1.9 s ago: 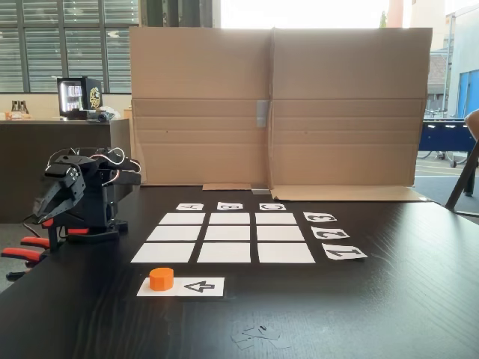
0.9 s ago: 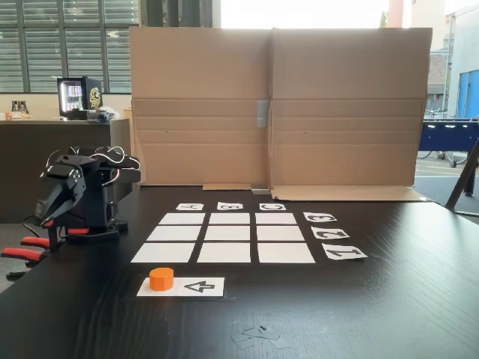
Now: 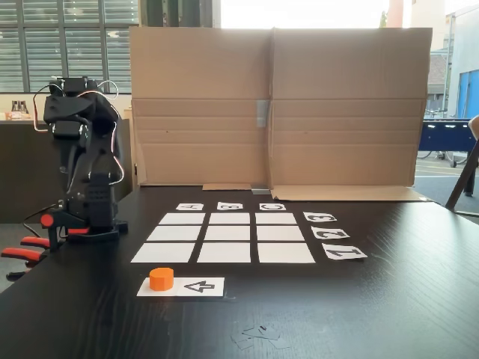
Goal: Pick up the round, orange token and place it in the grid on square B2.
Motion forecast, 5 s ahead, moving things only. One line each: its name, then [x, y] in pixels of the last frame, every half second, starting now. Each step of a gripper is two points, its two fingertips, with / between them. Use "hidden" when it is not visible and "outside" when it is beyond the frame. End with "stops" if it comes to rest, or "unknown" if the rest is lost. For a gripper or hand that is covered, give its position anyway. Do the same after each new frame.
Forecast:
round orange token: [162, 279] [162, 279] [162, 279] [162, 279] [162, 279] [162, 279] [161, 279] [164, 260] [174, 206] [209, 155] [223, 164]
black robot gripper: [67, 194]/[65, 191] [88, 200]/[90, 185] [114, 220]/[134, 206] [138, 243]/[172, 231] [146, 262]/[186, 254] [155, 274]/[199, 266] [155, 274]/[180, 279] [158, 256]/[176, 263] [166, 205]/[186, 206] [201, 161]/[220, 152] [215, 170]/[233, 161]

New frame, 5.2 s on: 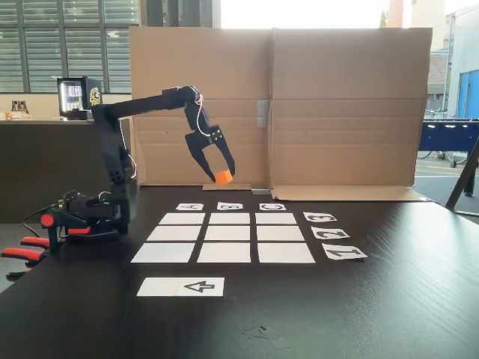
round orange token: [223, 177] [218, 203] [218, 219] [226, 225] stops
black robot gripper: [215, 182]/[233, 174] [209, 202]/[228, 202] [209, 219]/[228, 221] [217, 226]/[237, 227] [211, 230]/[237, 232] [169, 225]/[188, 225] [116, 218]/[125, 216] [64, 211]/[63, 207] [39, 221]/[35, 215] stops

